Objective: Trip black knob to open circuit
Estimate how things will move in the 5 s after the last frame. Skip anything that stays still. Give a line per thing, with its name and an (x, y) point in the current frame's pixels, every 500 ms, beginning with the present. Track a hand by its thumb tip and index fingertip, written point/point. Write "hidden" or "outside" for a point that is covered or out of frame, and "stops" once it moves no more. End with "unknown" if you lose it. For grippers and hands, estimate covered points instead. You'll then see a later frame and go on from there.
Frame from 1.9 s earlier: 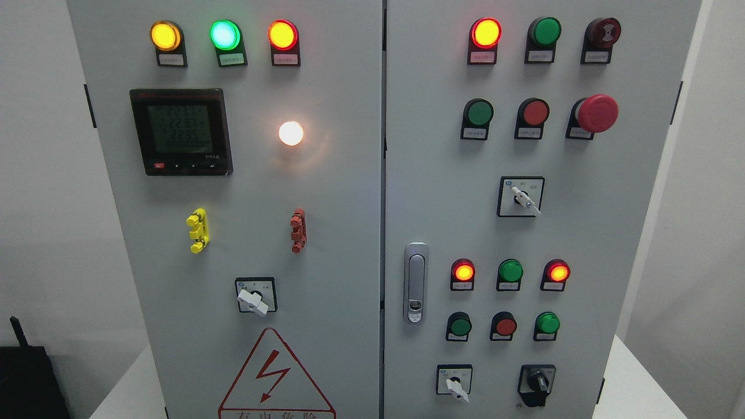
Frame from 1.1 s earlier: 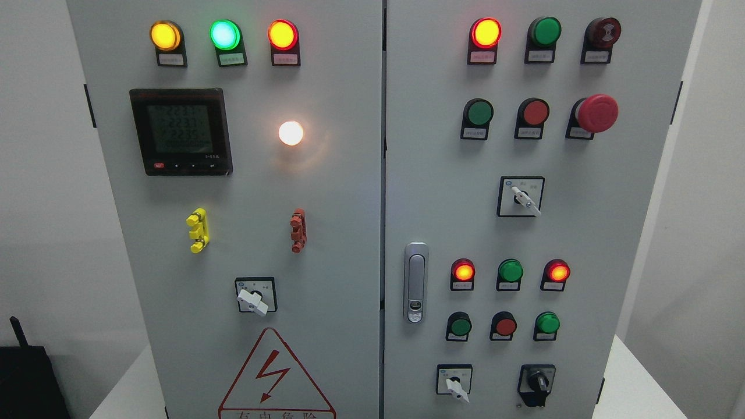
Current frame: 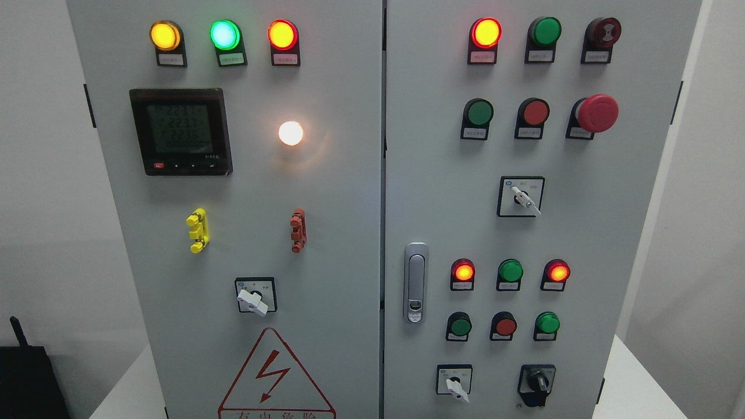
robot hand: outside outside outside outside outside (561, 418)/(561, 411) (559, 418)/(559, 408) (556, 418)/(556, 404) (552, 418)/(552, 402) (547, 418)/(547, 401) (545, 418)/(545, 400)

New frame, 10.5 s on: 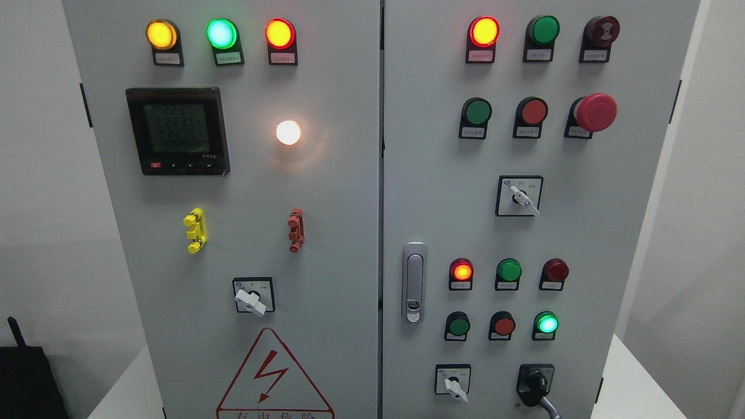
robot hand: (542, 418)/(542, 400) (544, 418)/(544, 400) (545, 418)/(545, 400) (545, 418)/(545, 400) (546, 418)/(546, 400) (549, 418)/(549, 399) (552, 418)/(552, 401) (556, 418)/(556, 408) outside outside outside

